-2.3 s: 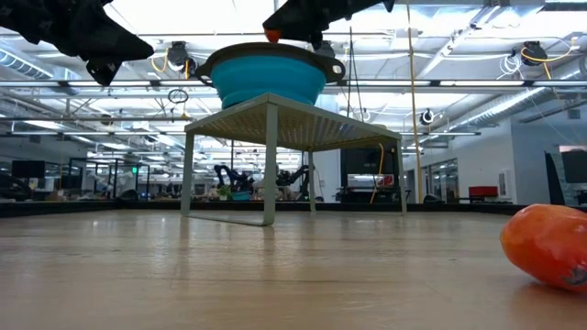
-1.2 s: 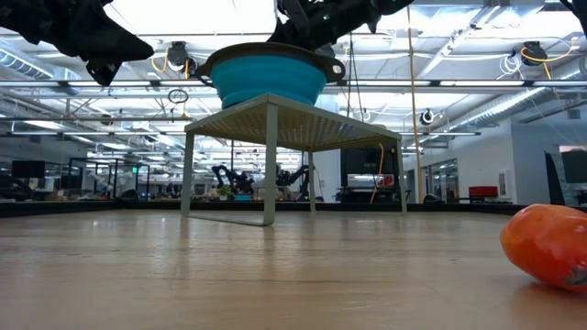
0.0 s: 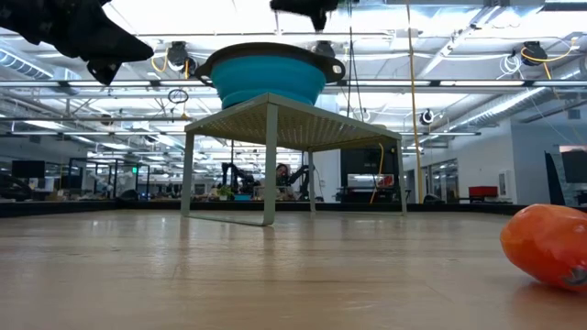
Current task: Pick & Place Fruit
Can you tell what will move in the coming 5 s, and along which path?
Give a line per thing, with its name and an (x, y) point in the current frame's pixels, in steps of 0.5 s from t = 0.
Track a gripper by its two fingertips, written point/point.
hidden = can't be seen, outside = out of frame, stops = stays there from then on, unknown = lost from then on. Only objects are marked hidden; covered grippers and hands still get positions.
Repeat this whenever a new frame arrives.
robot's left gripper: (152, 50)/(151, 49) (154, 49)/(153, 47) (161, 28)/(160, 27) outside outside outside outside outside outside outside outside
robot's right gripper: (273, 1)/(273, 2) outside outside outside outside (466, 11)/(466, 11) (480, 9)/(480, 9) (483, 6)/(483, 7) (483, 15)/(483, 15) stops

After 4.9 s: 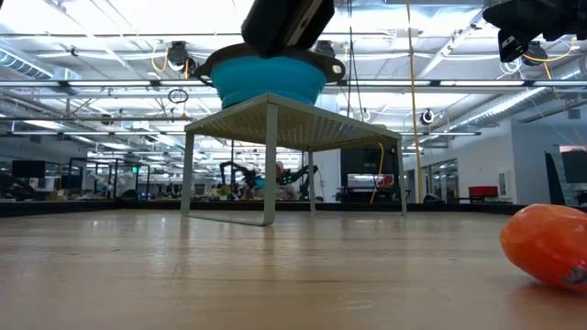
red-orange pepper with stem: (552, 247) (552, 247) (552, 247) (552, 247) (551, 246) (551, 246) (551, 246) (528, 245) (473, 241) (448, 119) hidden
robot's left gripper: outside outside (513, 55)/outside (539, 116)/outside (520, 210)/outside (469, 226)/outside (463, 275)/outside (440, 287)/(520, 273) (458, 282)/(511, 271) (423, 104)/(465, 74) outside

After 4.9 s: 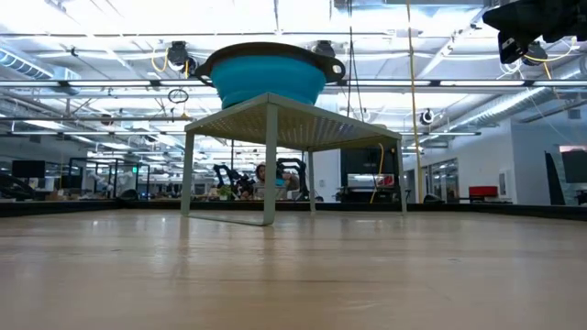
robot's left gripper: outside outside outside outside outside outside outside outside (268, 21)/(277, 13) (256, 53)/(265, 48) (264, 80)/(273, 76)

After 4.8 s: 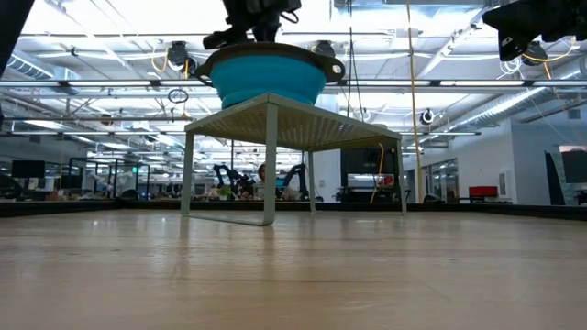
robot's left gripper: (263, 73)/(272, 69) (263, 87)/(273, 83) (263, 88)/(273, 84) (256, 85)/(277, 77) (244, 29)/(262, 10) outside outside outside outside outside outside

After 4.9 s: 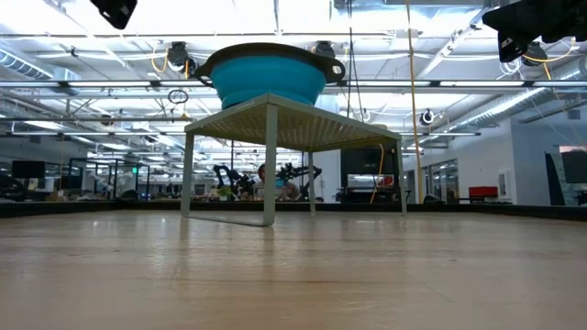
robot's left gripper: outside (121, 1)/outside (107, 6)/outside (108, 37)/(78, 13) (125, 63)/(99, 43) (132, 88)/(109, 70) stops
robot's right gripper: (483, 19)/(483, 20) (481, 25)/(481, 25) (455, 75)/(454, 76) (453, 81)/(453, 81) stops

